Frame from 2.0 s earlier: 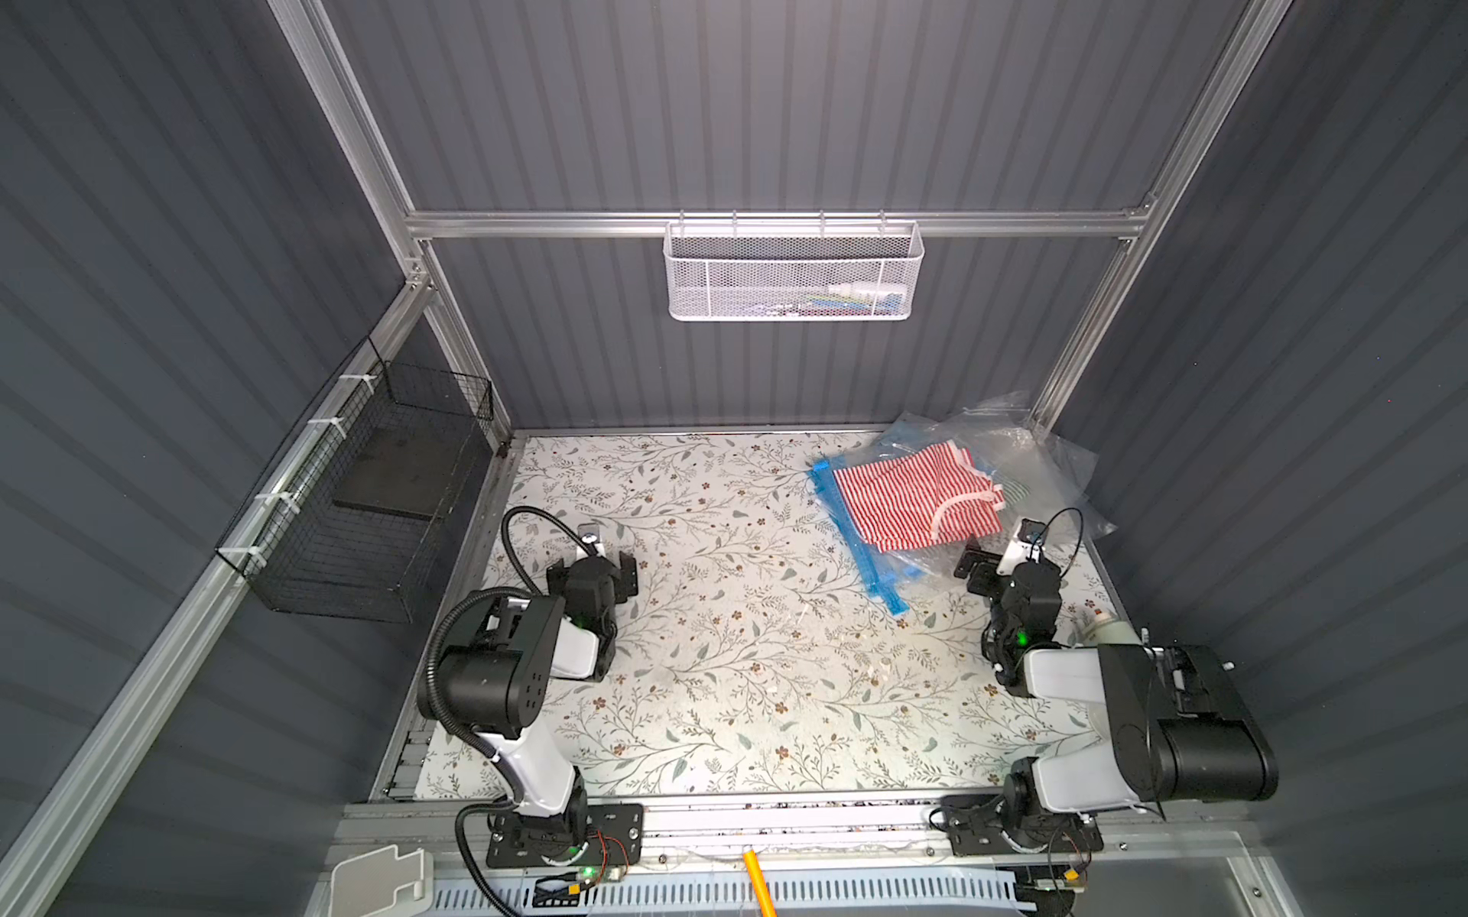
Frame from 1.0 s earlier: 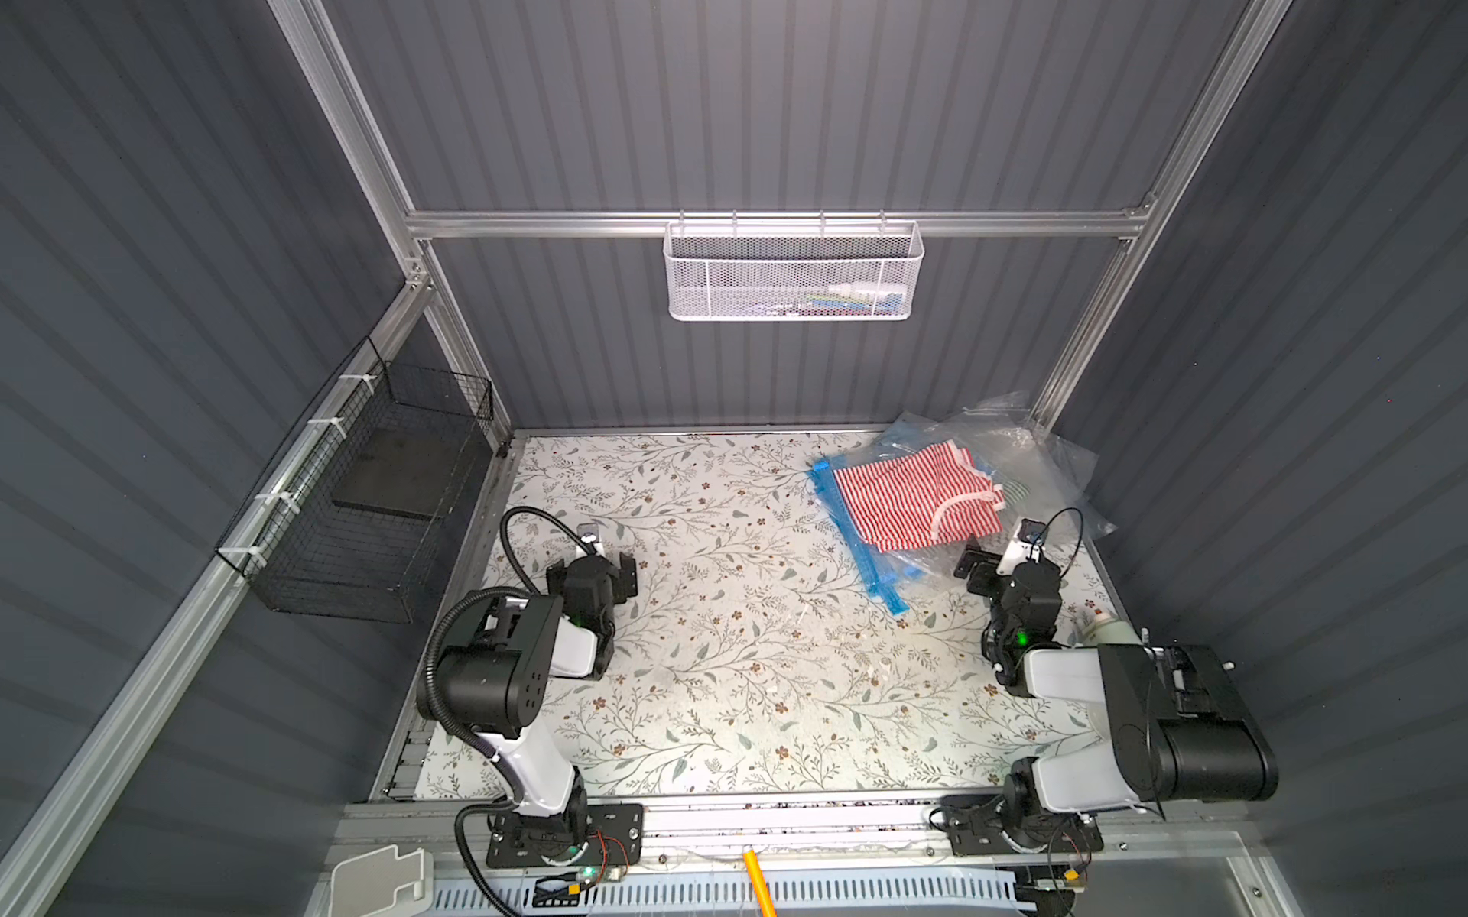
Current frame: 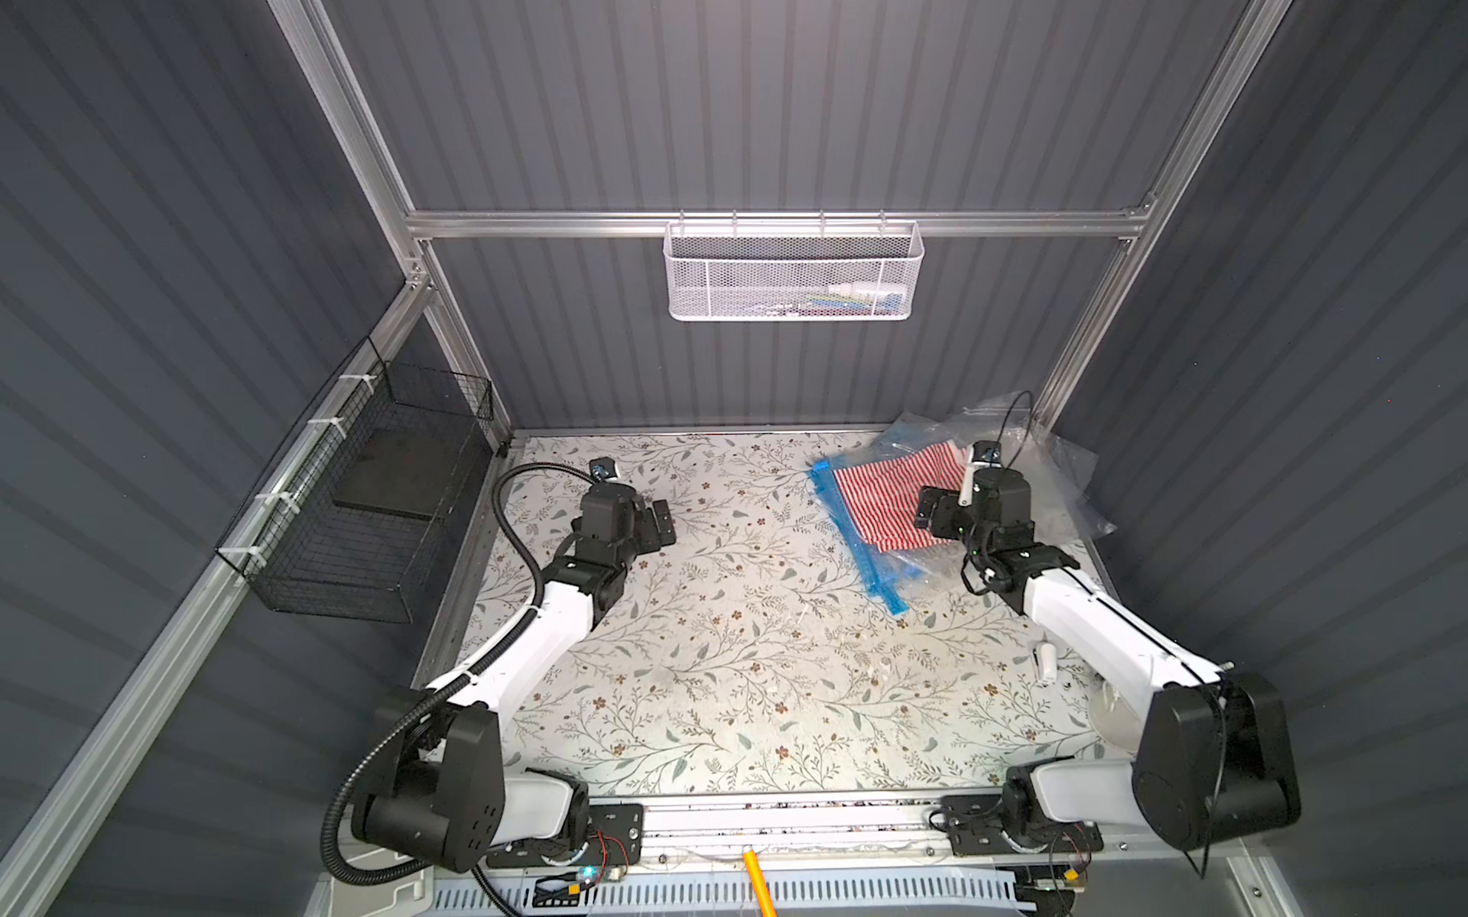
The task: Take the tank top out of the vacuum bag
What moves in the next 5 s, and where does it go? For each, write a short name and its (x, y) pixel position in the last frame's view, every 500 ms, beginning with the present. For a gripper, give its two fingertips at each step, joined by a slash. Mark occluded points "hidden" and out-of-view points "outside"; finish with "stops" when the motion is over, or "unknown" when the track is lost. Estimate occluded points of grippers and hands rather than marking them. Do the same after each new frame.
red and white striped tank top: (917, 497) (917, 497) (917, 497) (919, 497) (920, 496) (914, 500) (884, 525) (853, 550) stops
clear vacuum bag with blue zip strip: (945, 504) (945, 504) (945, 504) (946, 504) (947, 504) (940, 509) (906, 531) (872, 552) stops
robot's left gripper: (608, 517)/(663, 505) (652, 546)/(701, 535) (655, 584)/(702, 571) (655, 583)/(702, 569) (655, 583)/(702, 570) (655, 583)/(702, 570) (663, 574)/(708, 560) (660, 582)/(705, 568) (657, 592)/(702, 577) stops
robot's right gripper: (922, 493)/(978, 500) (862, 503)/(902, 501) (841, 525)/(876, 515) (844, 532)/(872, 519) (857, 530)/(866, 525) (863, 523)/(864, 522) (839, 543)/(840, 543) (794, 571)/(795, 571) (785, 597)/(792, 595) stops

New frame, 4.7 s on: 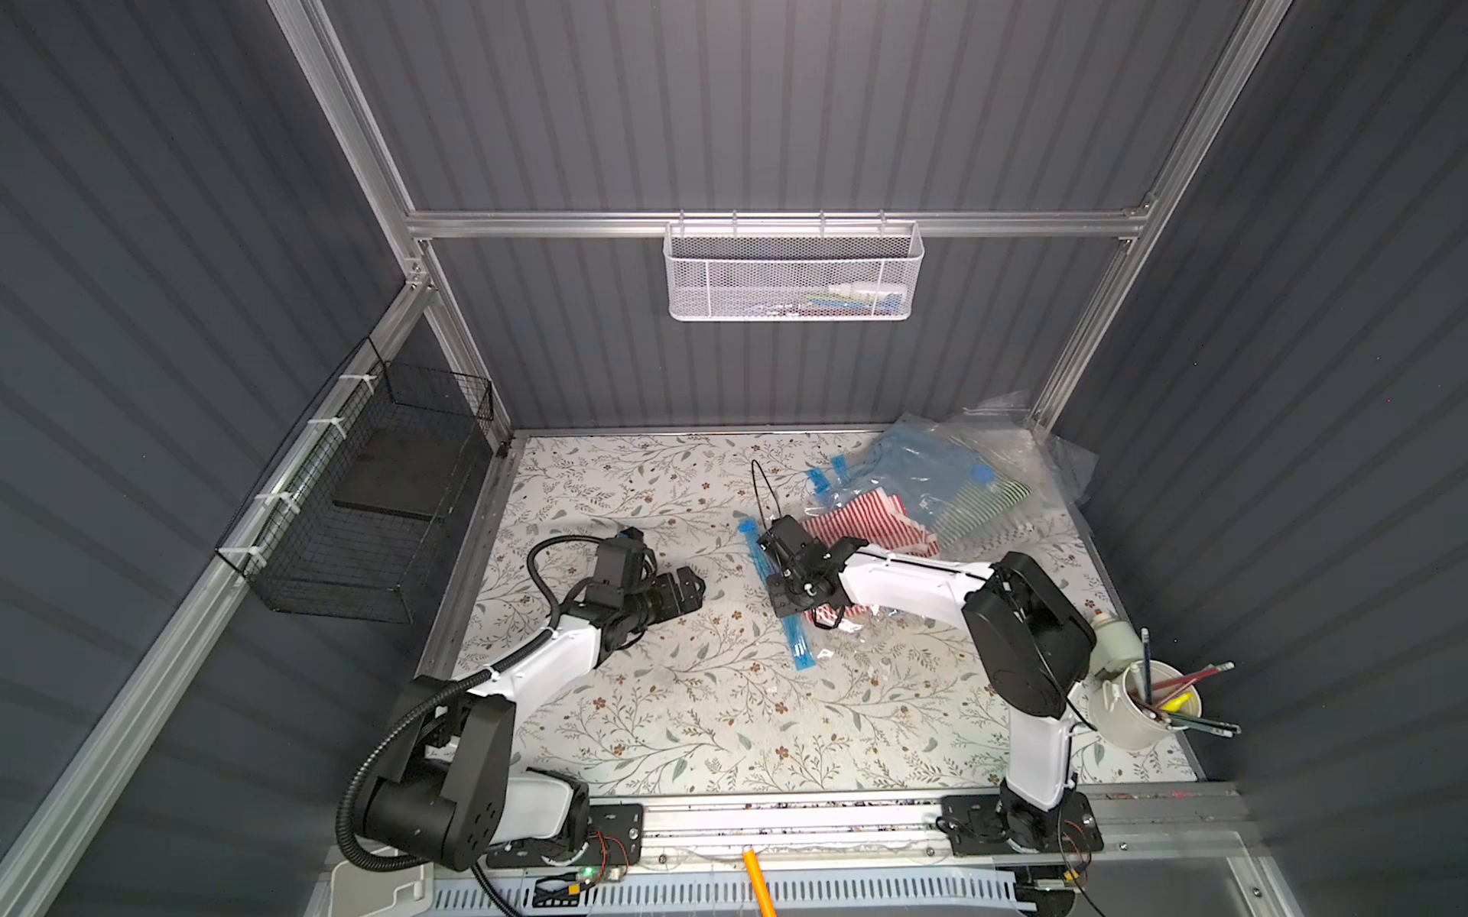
red and white striped tank top: (858, 557) (853, 554) (844, 553) (841, 555) (839, 556) (837, 559) (836, 559) (834, 559) stops
robot's left gripper: (658, 599)/(703, 584) (671, 592)/(711, 577) (727, 581)/(750, 573) (744, 577)/(758, 569) (748, 572)/(760, 565) (756, 567)/(767, 560) (744, 567)/(755, 561) (747, 571)/(759, 565) (745, 576)/(757, 565) (746, 567)/(758, 552) (753, 569)/(772, 550)

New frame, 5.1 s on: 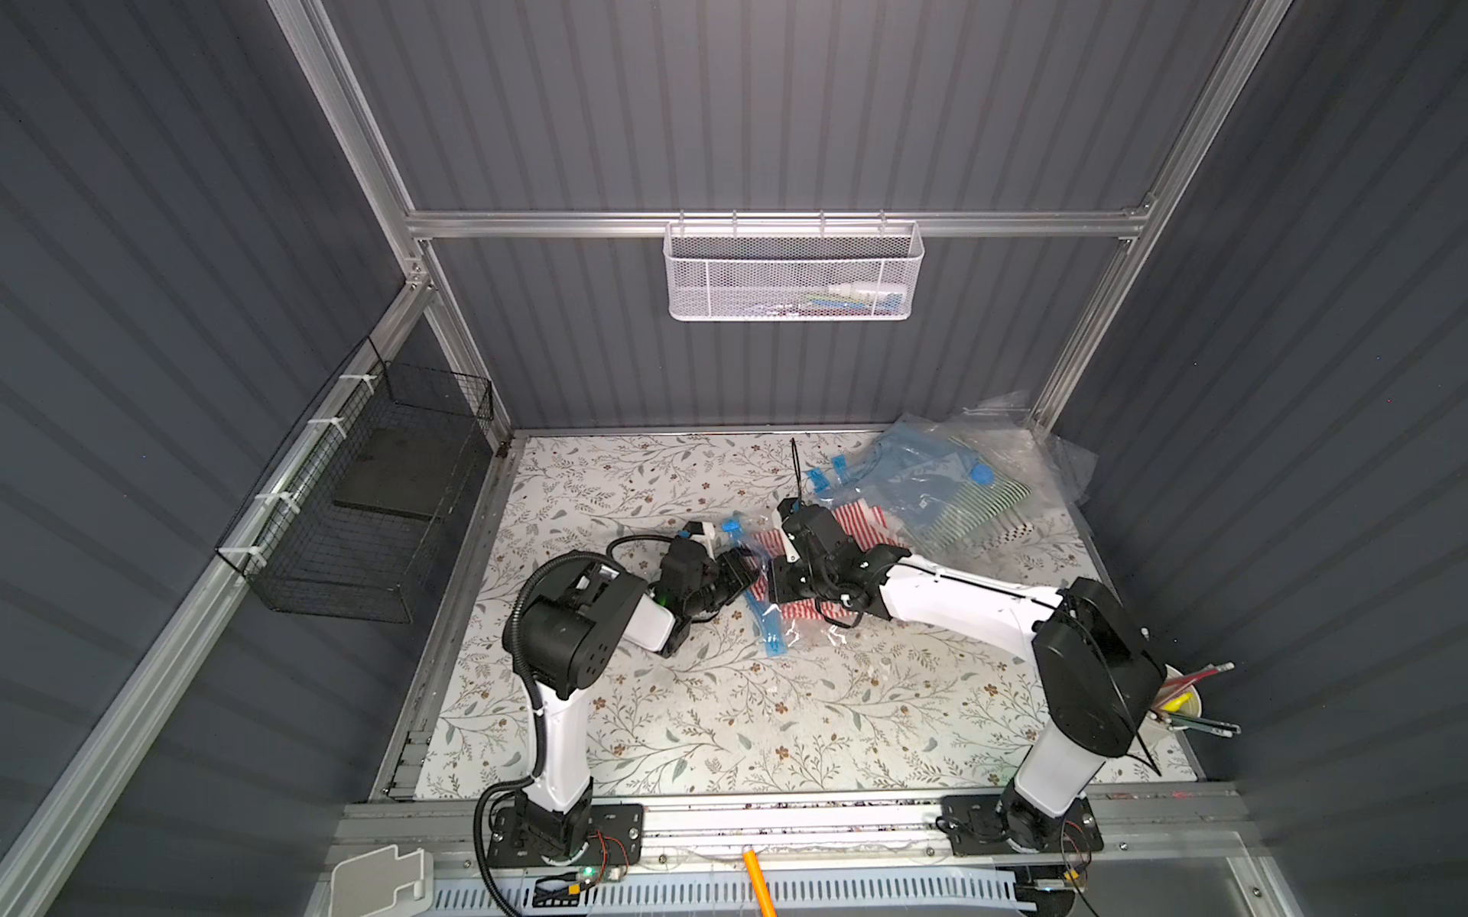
red and white striped tank top: (823, 559) (821, 562) (819, 566) (816, 567) (813, 569) (807, 575) (786, 580) (735, 569) (681, 557) (635, 548) (632, 549)
clear vacuum bag with blue zip strip: (846, 564) (845, 567) (844, 570) (844, 571) (845, 571) (847, 570) (856, 567) (881, 561) stops
robot's left gripper: (753, 570)/(768, 556) (757, 568)/(757, 567) (755, 564)/(755, 564) (758, 553)/(758, 553) (758, 558)/(758, 558) (747, 565)/(747, 565) (743, 563)/(744, 563) (691, 535)/(692, 535) (637, 521)/(637, 521) (569, 528)/(570, 528) (540, 531)/(591, 512)
robot's right gripper: (768, 577)/(769, 576) (762, 579)/(771, 577) (752, 582)/(775, 577) (751, 589)/(771, 584) (769, 587)/(770, 586) (768, 586)/(771, 586) (785, 576)/(786, 576) (810, 571)/(811, 571) (821, 567)/(822, 567) stops

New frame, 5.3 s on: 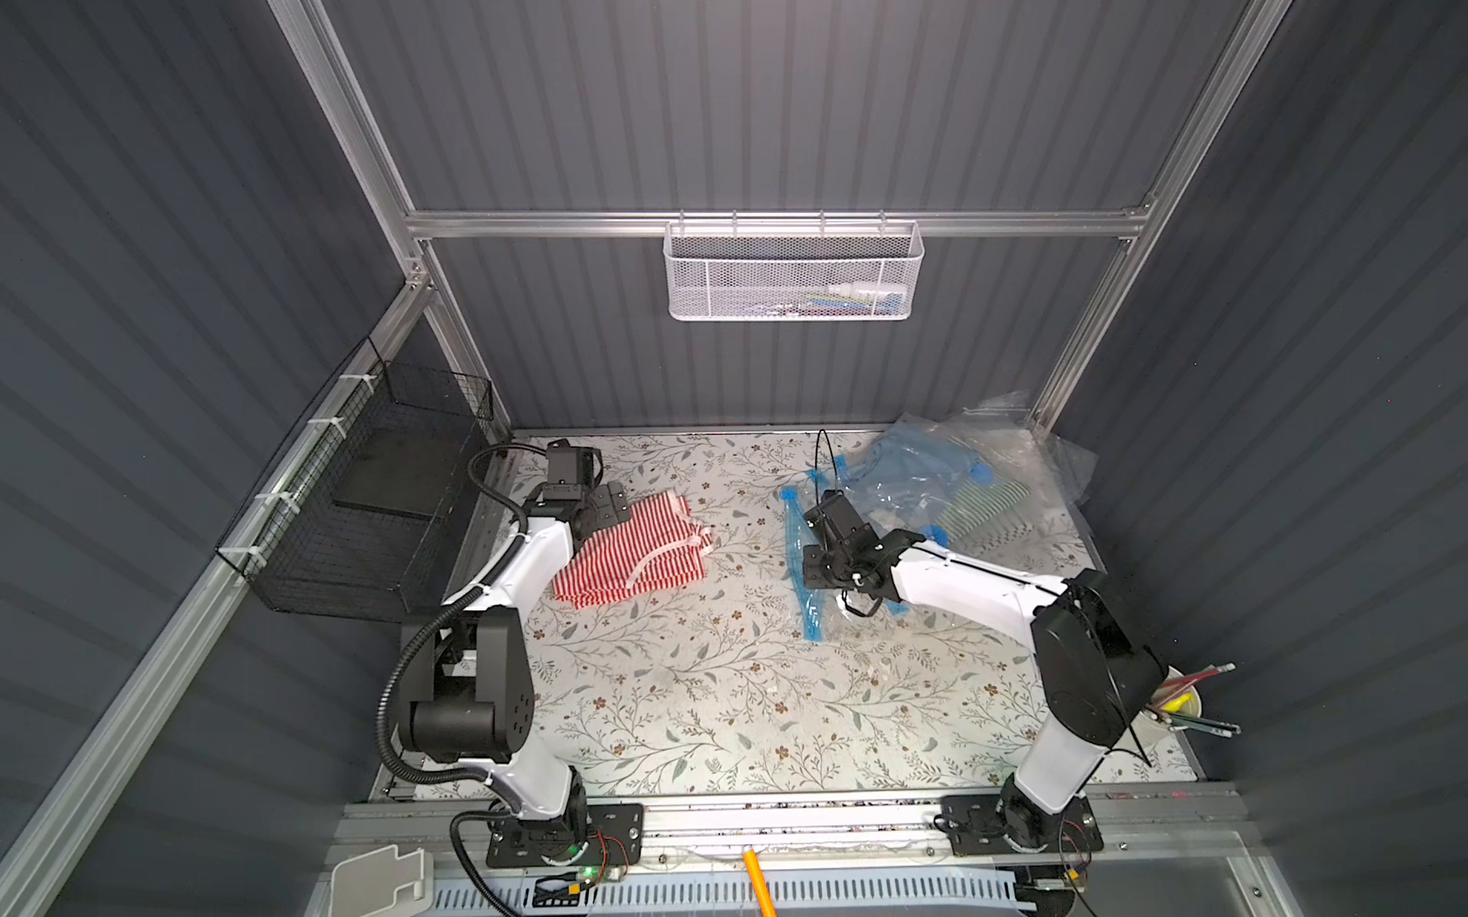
clear vacuum bag with blue zip strip: (892, 559) (909, 557) (940, 573) (971, 587) (971, 589) (962, 589) (961, 589) (961, 591) (960, 594) (961, 603) (948, 636)
vacuum bag with blue garment: (924, 491) (924, 491) (924, 491) (924, 491) (924, 491) (924, 491) (924, 491) (924, 491) (924, 491) (917, 496) (875, 505)
robot's left gripper: (562, 513)/(615, 497) (585, 510)/(638, 497) (597, 510)/(649, 497) (607, 511)/(658, 499) (611, 511)/(663, 500) (613, 516)/(664, 505) (618, 528)/(668, 517) (623, 526)/(673, 515) (628, 533)/(676, 521) (640, 533)/(687, 521) (663, 536)/(708, 526)
robot's right gripper: (818, 565)/(819, 565) (835, 563)/(836, 563) (881, 604)/(882, 604) (918, 611)/(919, 611) (905, 612)/(941, 614) (861, 523)/(900, 520) (834, 517)/(867, 506) (845, 527)/(864, 518) (855, 517)/(856, 517) (850, 497)/(851, 497) (804, 522)/(805, 522)

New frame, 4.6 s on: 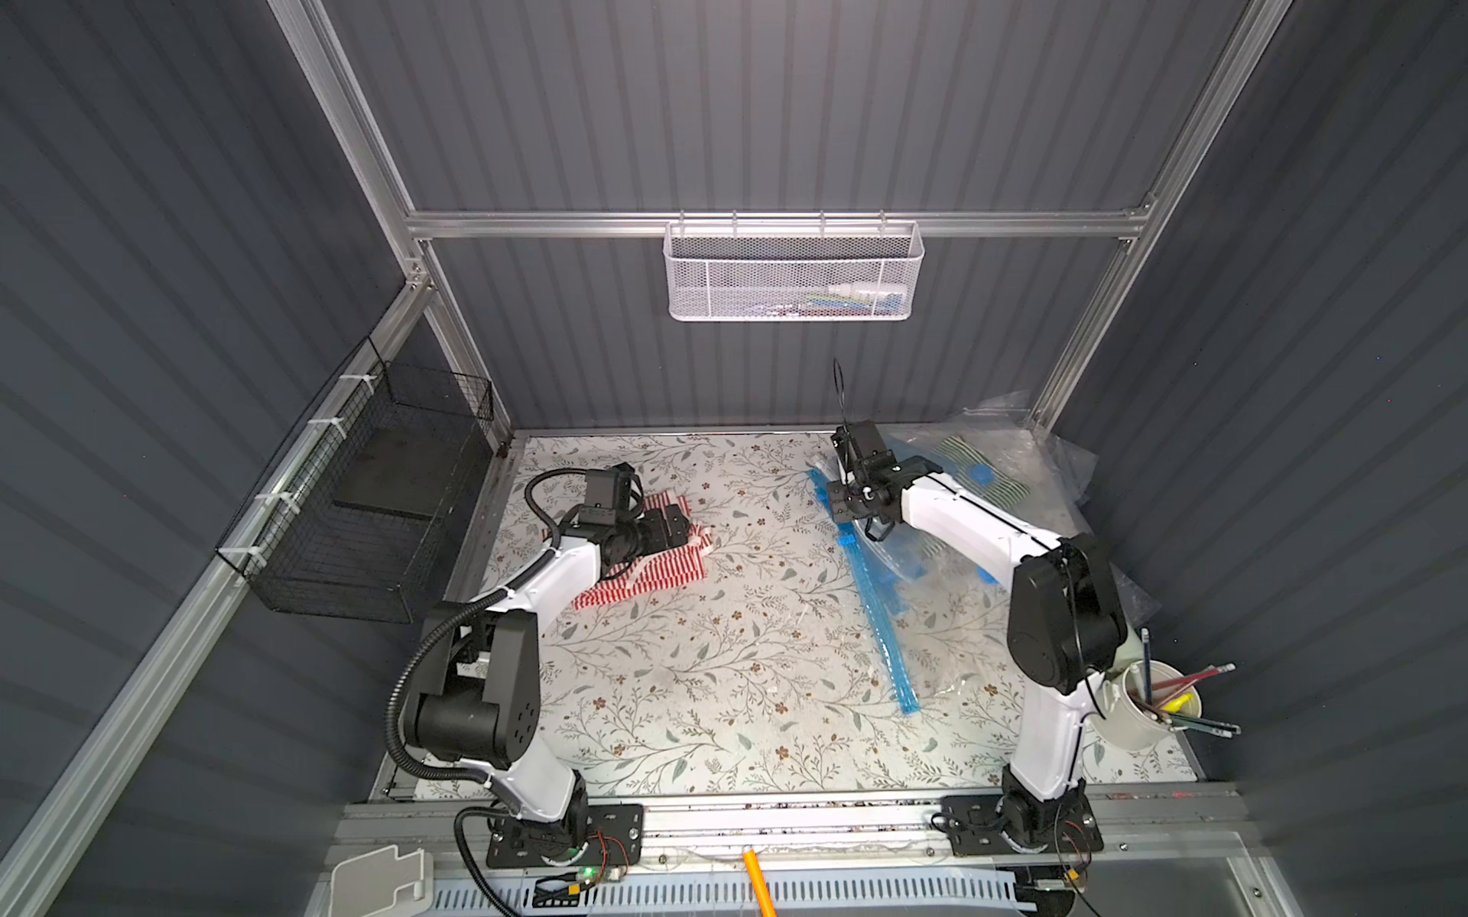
clear vacuum bag with blue zip strip: (961, 605) (945, 644) stops
vacuum bag with blue garment: (915, 497) (865, 507) (851, 509) stops
robot's left gripper: (643, 534)/(690, 522) (664, 540)/(710, 530) (662, 552)/(709, 542) (662, 552)/(709, 542) (662, 554)/(708, 544) (663, 557)/(709, 547) (684, 560)/(724, 549) (724, 544)/(757, 536) (746, 532)/(770, 524) (758, 529)/(780, 521) (765, 531)/(791, 522)
robot's right gripper: (846, 501)/(847, 500) (792, 525)/(793, 525) (778, 536)/(795, 533) (776, 566)/(796, 559) (782, 566)/(800, 558) (799, 559)/(800, 559) (798, 542)/(799, 542) (796, 545)/(797, 545) (796, 536)/(797, 536) stops

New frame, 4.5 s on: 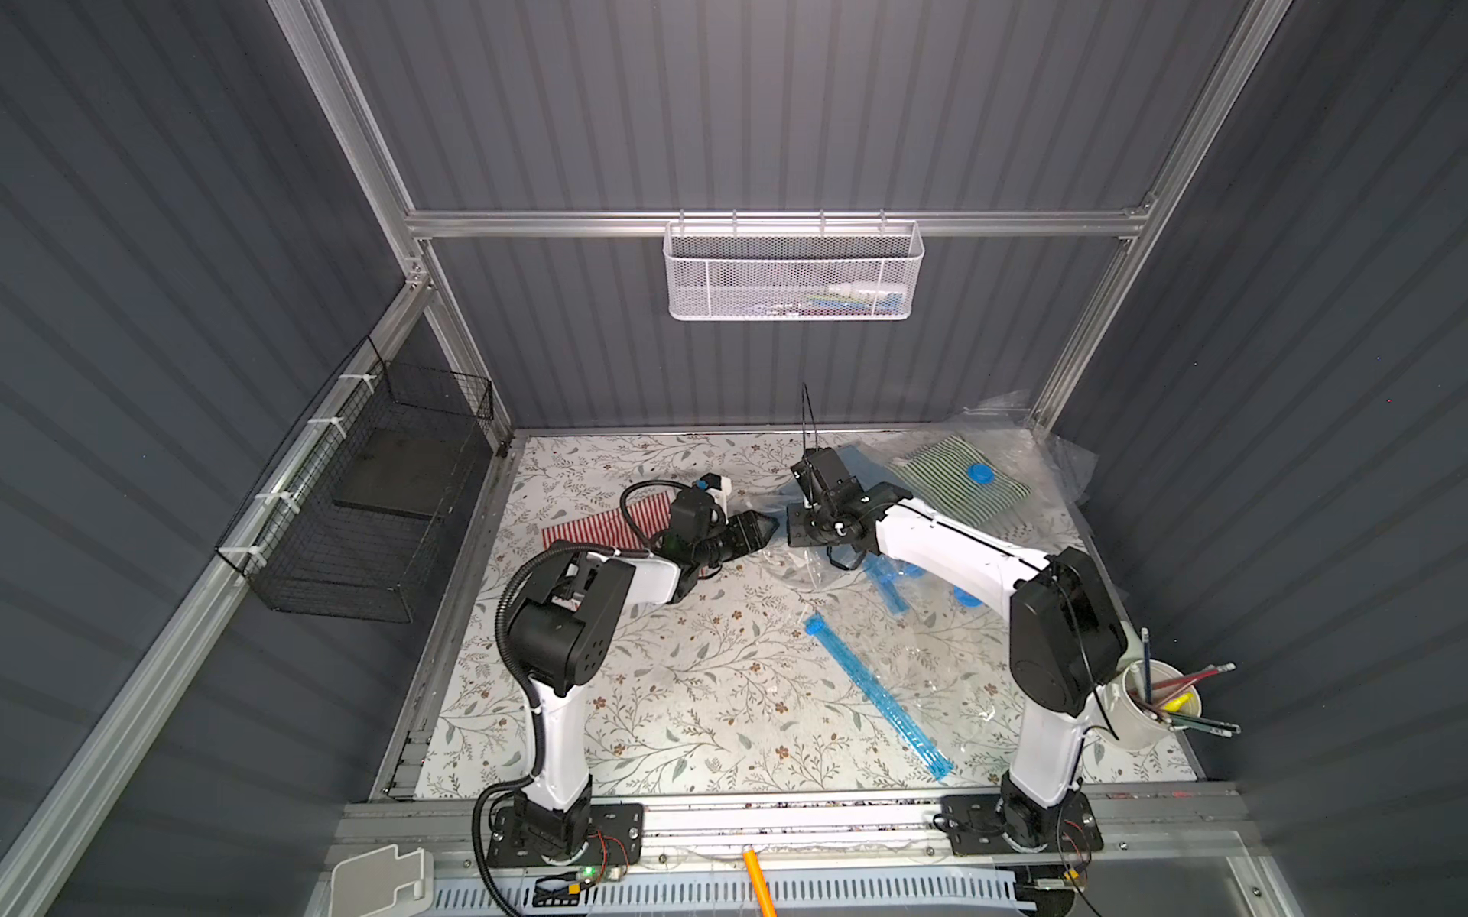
robot's left gripper: (758, 529)/(780, 521) (765, 531)/(791, 522) (774, 529)/(802, 518) (778, 529)/(809, 519) (769, 536)/(807, 524) (766, 533)/(803, 521) (774, 525)/(808, 512) (788, 528)/(789, 528) (782, 500)/(784, 500) (775, 529)/(777, 529) (772, 544)/(794, 535)

